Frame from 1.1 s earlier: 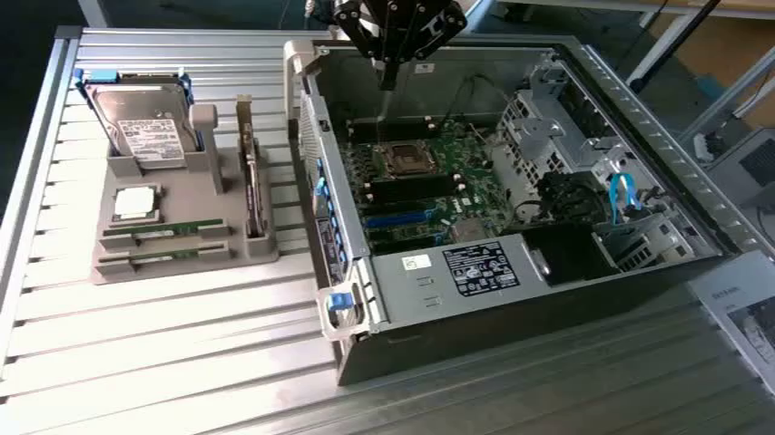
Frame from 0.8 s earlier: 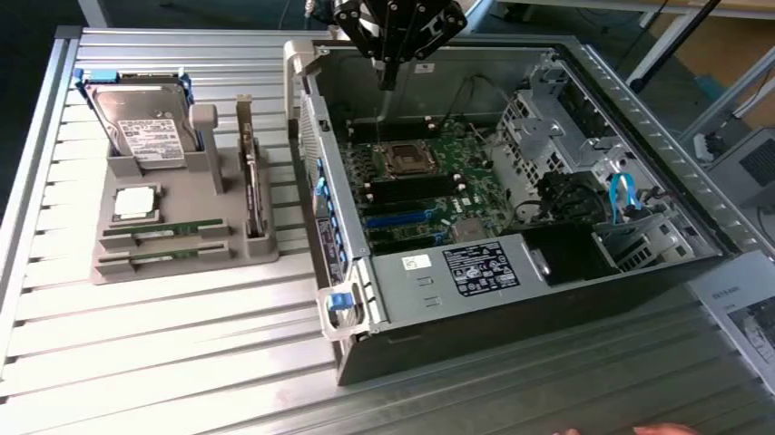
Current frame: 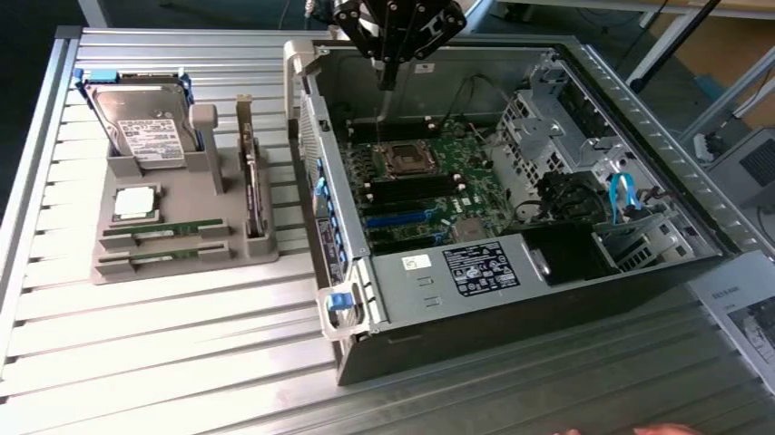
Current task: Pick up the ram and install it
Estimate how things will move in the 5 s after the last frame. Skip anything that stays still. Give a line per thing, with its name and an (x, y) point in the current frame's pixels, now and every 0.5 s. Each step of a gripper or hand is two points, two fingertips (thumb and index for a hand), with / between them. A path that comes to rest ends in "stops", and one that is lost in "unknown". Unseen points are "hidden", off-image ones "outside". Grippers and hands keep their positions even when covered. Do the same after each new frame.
black robot gripper: (384, 89)/(390, 89) (378, 90)/(384, 90) (371, 90)/(377, 90) (365, 90)/(371, 90) (358, 91)/(364, 91) (348, 91)/(354, 91) (337, 91)/(343, 91) (327, 92)/(333, 92) (316, 92)/(322, 92) (303, 92)/(310, 92) (291, 93)/(298, 93)

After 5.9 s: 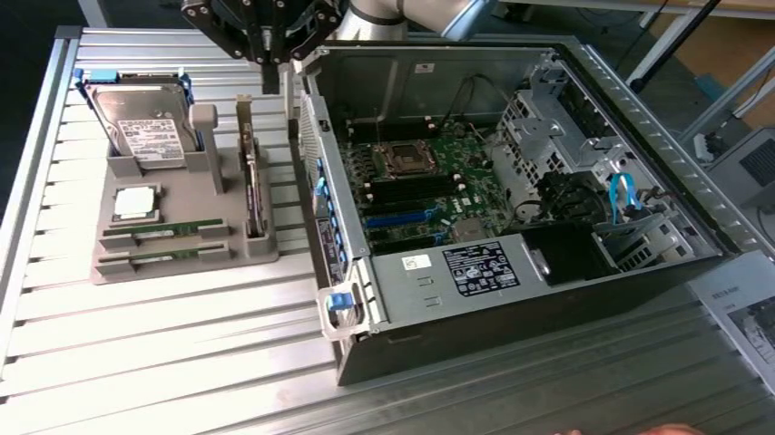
black robot gripper: (268, 93)/(275, 93) (255, 94)/(262, 94) (242, 94)/(249, 94) (228, 95)/(236, 95) (215, 95)/(222, 95) (199, 96)/(207, 96) (185, 97)/(192, 97) (172, 97)/(180, 97) (162, 97)/(169, 97) (148, 98)/(155, 98) (144, 98)/(151, 98)

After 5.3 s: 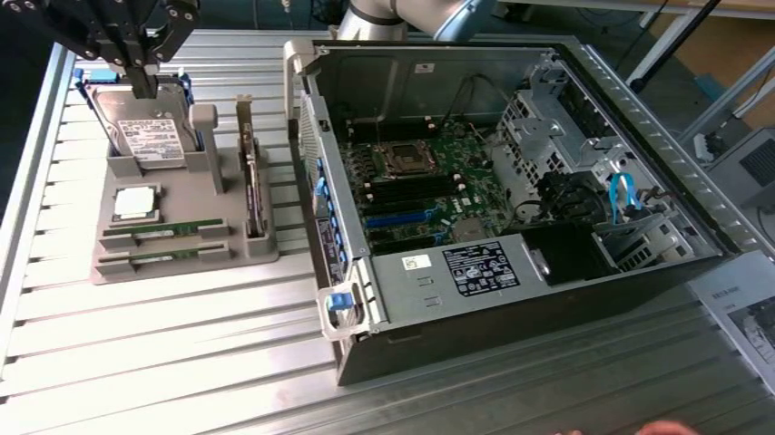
human hand: (633, 433)/(574, 433) (627, 432)/(574, 433) (625, 431)/(574, 433) (625, 432)/(578, 433) (628, 433)/(598, 433) stops

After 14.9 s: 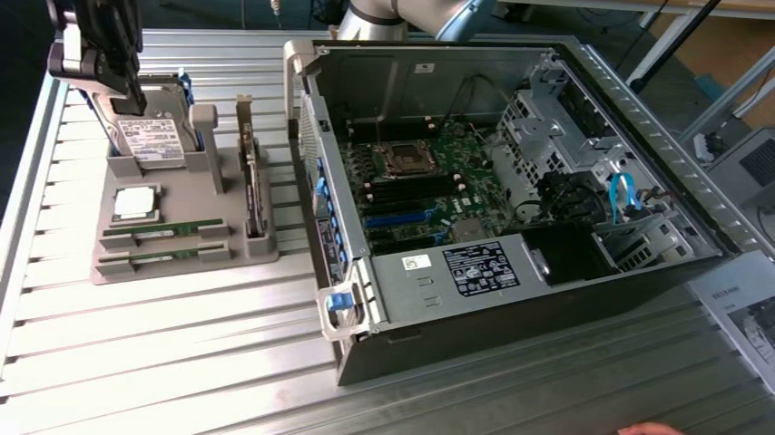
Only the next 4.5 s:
black robot gripper: (130, 115)/(132, 110) (130, 115)/(132, 110) (129, 117)/(131, 112) (128, 120)/(131, 115) (128, 121)/(131, 116) (129, 122)/(131, 117) (129, 123)/(132, 118) (130, 125)/(132, 120) (132, 128)/(134, 124) (134, 133)/(137, 128)

